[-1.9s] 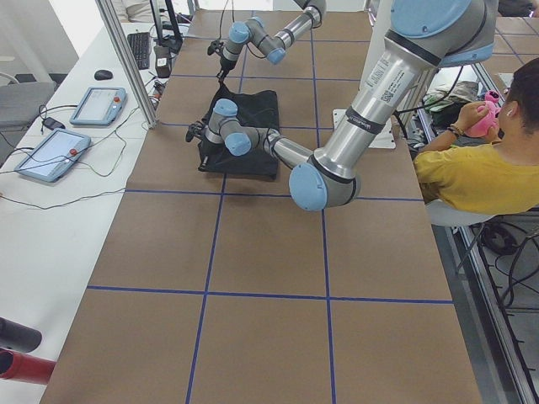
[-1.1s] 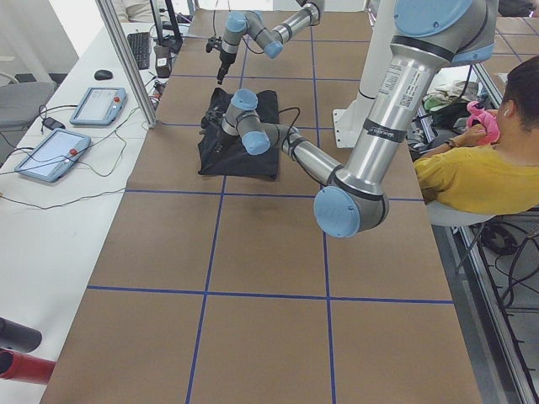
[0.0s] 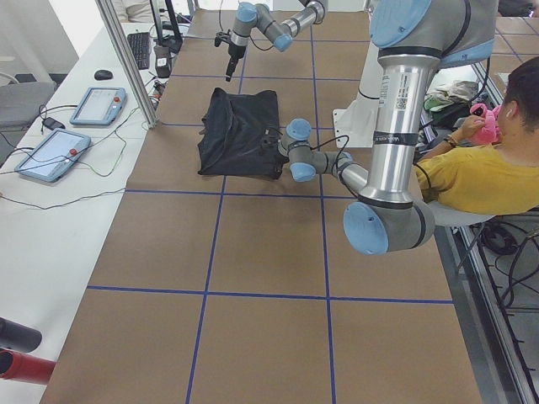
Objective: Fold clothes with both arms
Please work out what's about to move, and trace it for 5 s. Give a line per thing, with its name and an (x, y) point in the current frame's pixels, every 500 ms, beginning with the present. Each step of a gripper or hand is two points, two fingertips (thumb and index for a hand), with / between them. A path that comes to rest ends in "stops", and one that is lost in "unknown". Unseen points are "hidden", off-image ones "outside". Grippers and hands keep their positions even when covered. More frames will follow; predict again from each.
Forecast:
black garment: (241, 135) (241, 135) (241, 135) (241, 135) (235, 143) (229, 152) (222, 157) (216, 161) (211, 166) stops
robot's left gripper: (272, 176)/(276, 158) (275, 179)/(279, 163) (275, 175)/(277, 166) (274, 170)/(274, 170) (261, 174)/(261, 174) (221, 198)/(222, 197) (169, 203)/(169, 203) (158, 200)/(164, 194) (174, 200)/(189, 185) (182, 198)/(196, 181) (185, 198)/(198, 181)
robot's right gripper: (228, 81)/(232, 72) (228, 81)/(233, 72) (229, 81)/(233, 72) (230, 81)/(234, 72) (233, 82)/(237, 73) (239, 84)/(242, 76) (241, 85)/(244, 77) (243, 89)/(246, 80) (236, 99)/(240, 90) (220, 117)/(225, 109) (214, 130)/(219, 122)

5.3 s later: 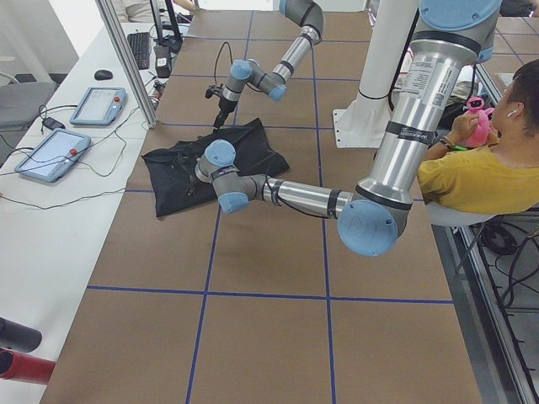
black garment: (211, 166) (211, 166) (211, 166) (211, 166) (219, 157) (228, 148) (236, 141) (242, 138) stops
robot's right gripper: (215, 132)/(220, 125) (216, 133)/(220, 128) (217, 134)/(221, 129) (218, 133)/(219, 131) (221, 132)/(221, 131) (235, 118)/(235, 118) (256, 110)/(256, 109) (262, 109)/(262, 109) (258, 106)/(261, 100) (273, 113)/(275, 103) (285, 119)/(283, 108)

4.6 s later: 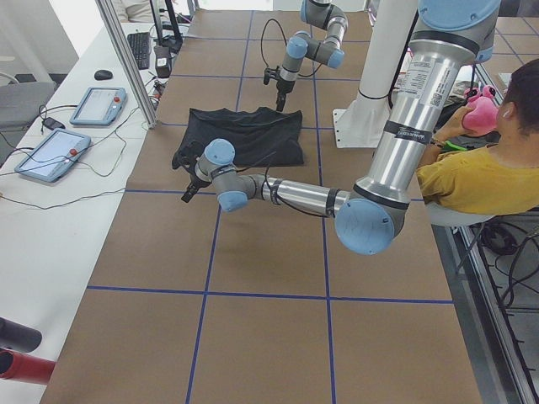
hand on the left: (472, 130)/(473, 107) (475, 127)/(474, 104) (479, 123)/(474, 101) (477, 124)/(473, 102) (473, 125)/(472, 103) (469, 127)/(471, 105) (462, 133)/(462, 117) (455, 139)/(454, 128) (449, 145)/(446, 138) outside outside
robot's left gripper: (186, 198)/(198, 180) (186, 198)/(198, 180) (186, 198)/(198, 180) (186, 198)/(198, 181) (186, 198)/(198, 181) (186, 198)/(198, 181) (186, 198)/(198, 180) (186, 197)/(198, 179) (198, 181)/(207, 162) (237, 161)/(242, 141) (287, 150)/(286, 131)
robot's right gripper: (277, 115)/(278, 104) (287, 120)/(284, 109) (288, 119)/(287, 114) (290, 119)/(289, 115) (288, 115)/(288, 115) (287, 111)/(287, 111) (294, 103)/(294, 103) (297, 104)/(296, 101) (283, 100)/(282, 90) (277, 96)/(277, 87) (274, 93)/(275, 85)

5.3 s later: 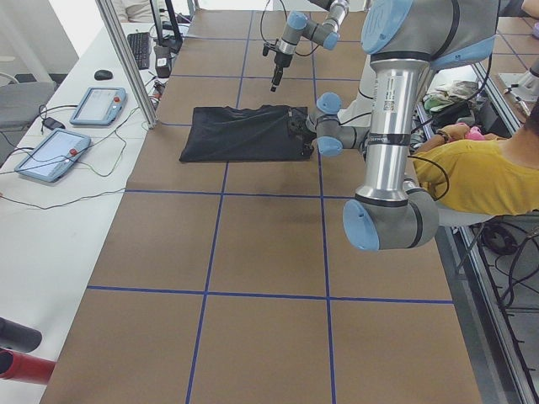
hand on the left: outside outside outside (470, 145)/(459, 128) (469, 139)/(456, 122) (468, 132)/(452, 117) (468, 128)/(451, 112) (471, 127)/(457, 108) (473, 126)/(462, 104) (473, 127)/(463, 104) (468, 127)/(457, 108)
hand on the right: outside outside outside (488, 142)/(483, 133) (489, 137)/(487, 125) (489, 132)/(491, 118) (490, 129)/(495, 113) (490, 128)/(498, 115) (489, 128)/(501, 117) (490, 129)/(501, 118) (489, 129)/(500, 113)
robot's left gripper: (300, 154)/(298, 135) (304, 160)/(301, 142) (302, 160)/(299, 146) (301, 157)/(299, 148) (301, 155)/(300, 149) (302, 156)/(301, 150) (304, 155)/(303, 150) stops
robot's right gripper: (272, 91)/(273, 84) (272, 91)/(273, 83) (272, 90)/(273, 82) (272, 90)/(273, 82) (273, 89)/(273, 82) (273, 89)/(273, 82) (273, 89)/(274, 81) (274, 91)/(276, 83) (277, 101)/(282, 95) (286, 111)/(292, 104) (289, 116)/(296, 110)

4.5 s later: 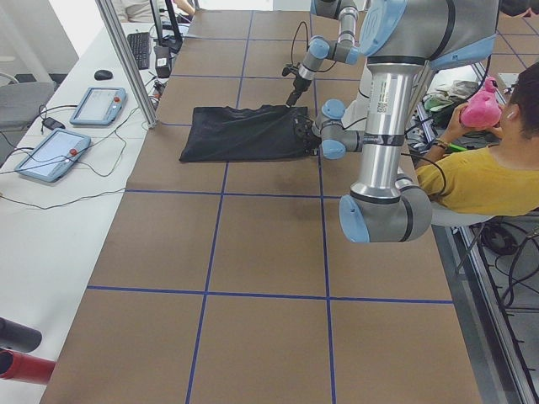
black garment: (247, 134) (247, 134) (247, 134) (247, 134) (248, 133) (253, 132) (258, 130) (260, 128) (262, 126) (259, 125) (252, 126)
hand on the left: (473, 127)/(463, 104) (468, 127)/(457, 108) (464, 126)/(453, 111) (467, 127)/(461, 109) (469, 128)/(468, 108) (469, 128)/(468, 110) (468, 129)/(467, 112) (467, 130)/(464, 114) (465, 132)/(461, 115) (466, 131)/(461, 117) (460, 130)/(454, 120)
hand on the right: (490, 129)/(501, 118) (489, 129)/(500, 113) (489, 130)/(499, 109) (490, 132)/(501, 116) (492, 133)/(503, 121) outside outside outside (484, 134)/(493, 129) stops
robot's left gripper: (305, 151)/(305, 151) (305, 151)/(305, 151) (305, 151)/(305, 151) (305, 151)/(305, 151) (305, 150)/(305, 150) (307, 142)/(306, 142) (316, 125)/(316, 124) (319, 120)/(319, 119) (302, 117)/(302, 116) (270, 114)/(270, 114) (238, 120)/(238, 120)
robot's right gripper: (286, 111)/(292, 104) (289, 116)/(296, 110) (288, 120)/(295, 114) (289, 119)/(292, 116) (289, 117)/(289, 116) (289, 113)/(289, 113) (309, 99)/(309, 98) (310, 87)/(311, 87) (289, 86)/(289, 86) (268, 86)/(269, 86) (251, 89)/(252, 88)

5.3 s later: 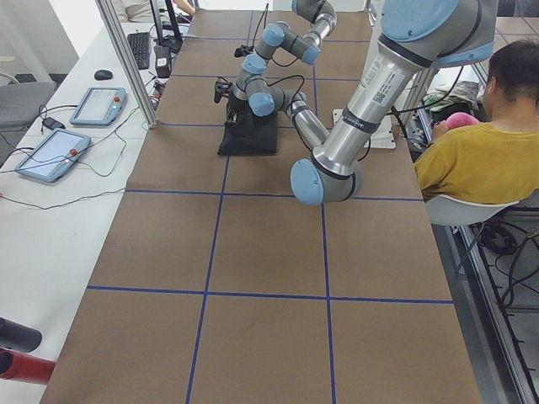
robot's left gripper: (228, 125)/(228, 125) (221, 139)/(221, 139) (220, 146)/(220, 140) (219, 140)/(223, 124) (219, 141)/(224, 126) (219, 141)/(225, 125) (221, 142)/(226, 127) (225, 141)/(231, 125) (229, 139)/(237, 125) (220, 174)/(230, 158) (229, 238)/(236, 215)
robot's right gripper: (240, 94)/(240, 94) (228, 99)/(228, 99) (221, 104)/(223, 103) (216, 105)/(224, 98) (231, 114)/(239, 106) (231, 113)/(232, 112) (212, 104)/(212, 104) (204, 103)/(204, 103) (213, 89)/(216, 83) (232, 52)/(234, 42) (248, 29)/(248, 19)

